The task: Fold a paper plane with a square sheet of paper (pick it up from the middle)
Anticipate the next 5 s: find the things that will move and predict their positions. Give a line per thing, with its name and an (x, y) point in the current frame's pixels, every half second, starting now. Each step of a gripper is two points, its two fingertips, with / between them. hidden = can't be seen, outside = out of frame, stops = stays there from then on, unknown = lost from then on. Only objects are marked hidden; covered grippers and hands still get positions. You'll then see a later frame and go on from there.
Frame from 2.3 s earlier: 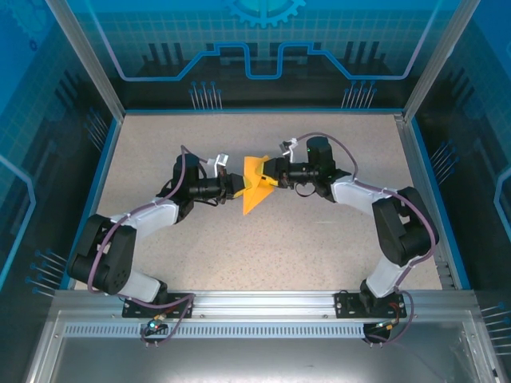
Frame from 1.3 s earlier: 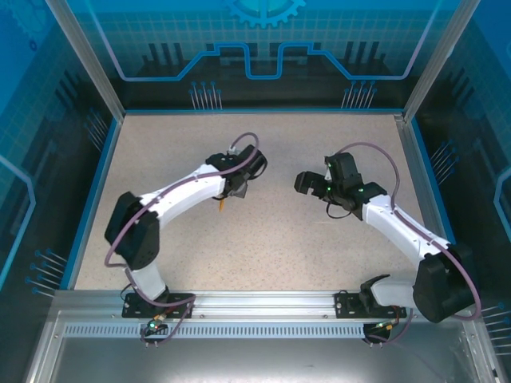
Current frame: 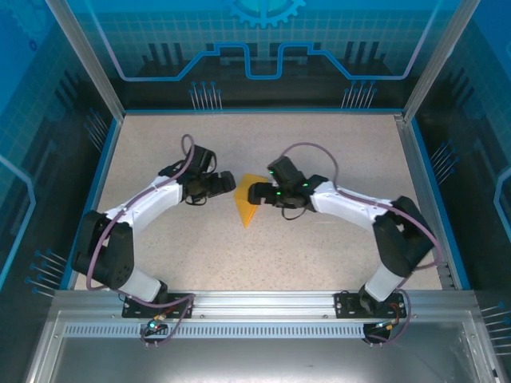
orange folded paper: (250, 195) (248, 196) (251, 199) (263, 201) (266, 202) (265, 209) stops
robot's left gripper: (207, 193)/(230, 185) (180, 206)/(203, 191) (183, 206)/(205, 191) (191, 204)/(211, 189) (207, 203)/(226, 189) (211, 206)/(230, 192) (217, 209)/(236, 196) (227, 210)/(245, 197) (241, 221)/(256, 209) (250, 228)/(261, 219) (259, 223)/(263, 218)
robot's right gripper: (253, 196)/(278, 199) (221, 208)/(240, 209) (235, 224)/(253, 219) (258, 215)/(276, 211) (256, 207)/(271, 211) (260, 219)/(275, 220) (261, 216)/(276, 216) (266, 215)/(279, 216) (270, 214)/(281, 217) stops

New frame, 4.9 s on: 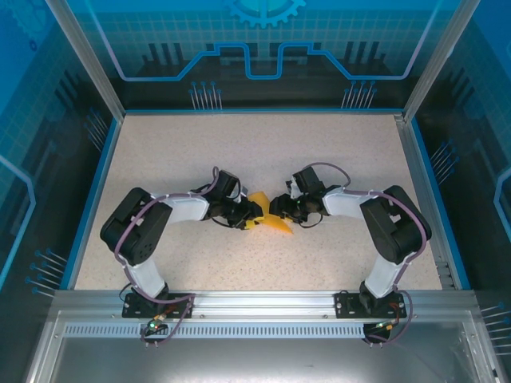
orange folded paper: (266, 211) (267, 211) (266, 207) (260, 201) (260, 200) (259, 199) (258, 199) (257, 203) stops
robot's left gripper: (258, 223)/(263, 219) (262, 218)/(262, 218) (260, 216)/(260, 215) (253, 211)/(253, 211) (253, 212)/(253, 212) (243, 207)/(249, 202) (230, 198)/(240, 187) (231, 204)/(241, 194) (239, 205)/(249, 196) (245, 207)/(255, 199) (249, 205)/(258, 199)
robot's right gripper: (270, 213)/(281, 217) (269, 209)/(287, 211) (267, 221)/(283, 206) (259, 223)/(266, 209) (258, 218)/(262, 209) (259, 213)/(259, 212) (265, 205)/(265, 205) (261, 207)/(261, 207) stops

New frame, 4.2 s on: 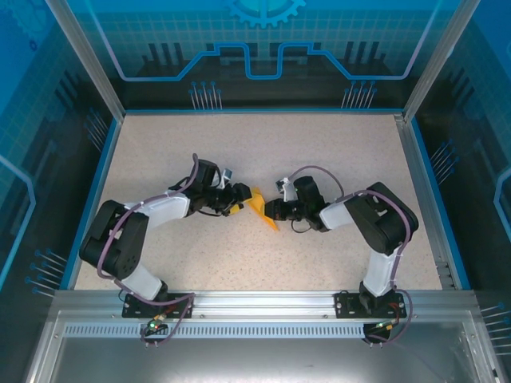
robot's left gripper: (243, 206)/(252, 198) (247, 207)/(256, 199) (251, 205)/(259, 199) (254, 204)/(261, 199) (254, 205)/(261, 200) (255, 205)/(260, 202) (255, 206)/(260, 203) (255, 206)/(260, 203) (256, 205)/(261, 202) (256, 205)/(261, 201) (257, 201)/(263, 197)

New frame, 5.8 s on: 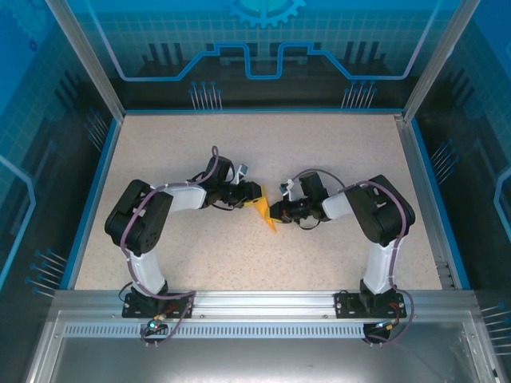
robot's left gripper: (257, 200)/(263, 196) (257, 201)/(263, 197) (258, 205)/(264, 201) (258, 207)/(264, 204) (258, 208)/(264, 204) (258, 207)/(264, 204) (258, 207)/(265, 203) (260, 203)/(267, 198) (264, 210)/(270, 206) stops

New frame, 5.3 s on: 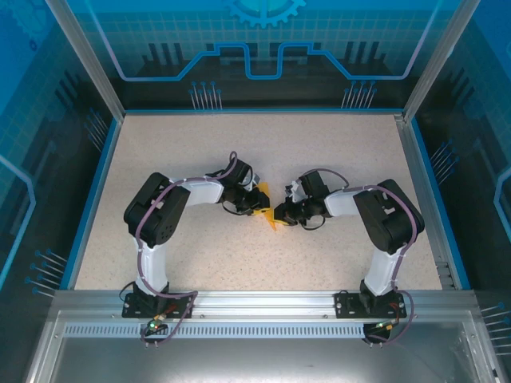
robot's right gripper: (272, 219)/(274, 220) (274, 220)/(277, 221) (268, 223)/(270, 224) (270, 225)/(271, 226) (270, 224)/(271, 225) (273, 228)/(274, 228) (274, 229)/(276, 229) (268, 222)/(269, 222) (275, 231)/(276, 232) (267, 219)/(268, 220) (268, 222)/(269, 222)

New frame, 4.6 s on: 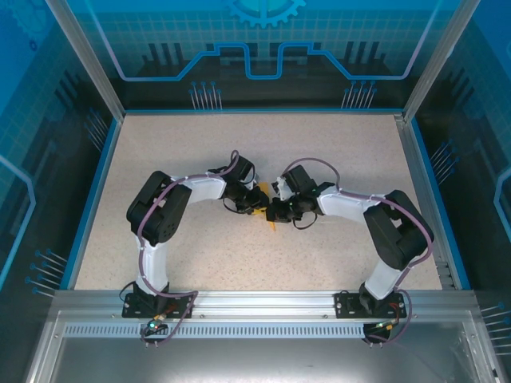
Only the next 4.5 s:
robot's left gripper: (263, 211)/(267, 209) (263, 210)/(268, 208) (262, 199)/(269, 198) (257, 192)/(264, 192) (254, 193)/(261, 193) (253, 191)/(260, 190) (251, 189)/(258, 188) (238, 173)/(245, 172) (255, 191)/(260, 190) (266, 207)/(268, 207)

